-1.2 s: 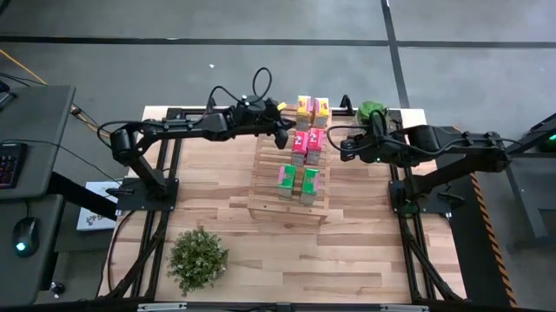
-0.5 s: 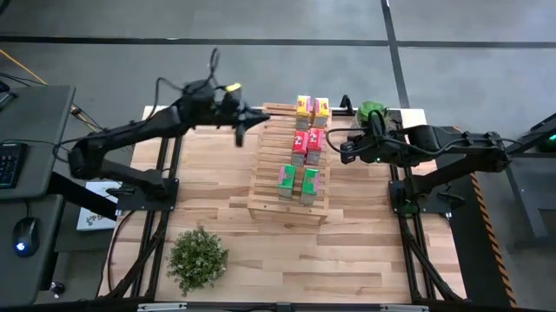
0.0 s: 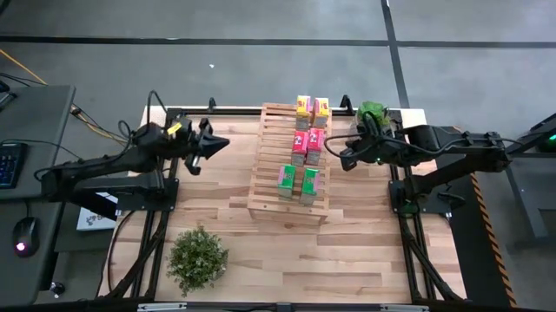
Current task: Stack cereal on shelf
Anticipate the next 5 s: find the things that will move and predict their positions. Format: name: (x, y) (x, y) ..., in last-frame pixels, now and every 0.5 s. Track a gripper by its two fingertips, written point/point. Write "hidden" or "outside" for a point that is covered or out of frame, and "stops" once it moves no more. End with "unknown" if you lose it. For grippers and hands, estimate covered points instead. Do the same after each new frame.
robot's left gripper: (230, 141)/(230, 141) (223, 160)/(223, 160) (213, 165)/(213, 165) (214, 169)/(214, 169) (216, 174)/(216, 174) (216, 174)/(216, 174) (216, 174)/(216, 174) (216, 174)/(216, 174) (216, 175)/(216, 175) (219, 182)/(219, 182) (219, 182)/(219, 182)
robot's right gripper: (346, 143)/(346, 143) (345, 149)/(345, 149) (345, 149)/(345, 149) (345, 152)/(345, 152) (362, 155)/(362, 155) (348, 176)/(348, 176) (347, 177)/(347, 177) (344, 180)/(344, 180) (349, 176)/(349, 176) stops

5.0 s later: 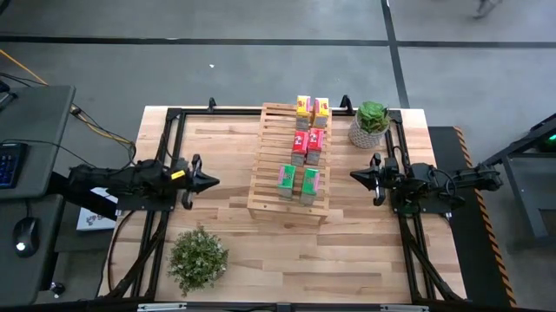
robot's left gripper: (219, 182)/(219, 182) (218, 188)/(218, 188) (210, 210)/(210, 210) stops

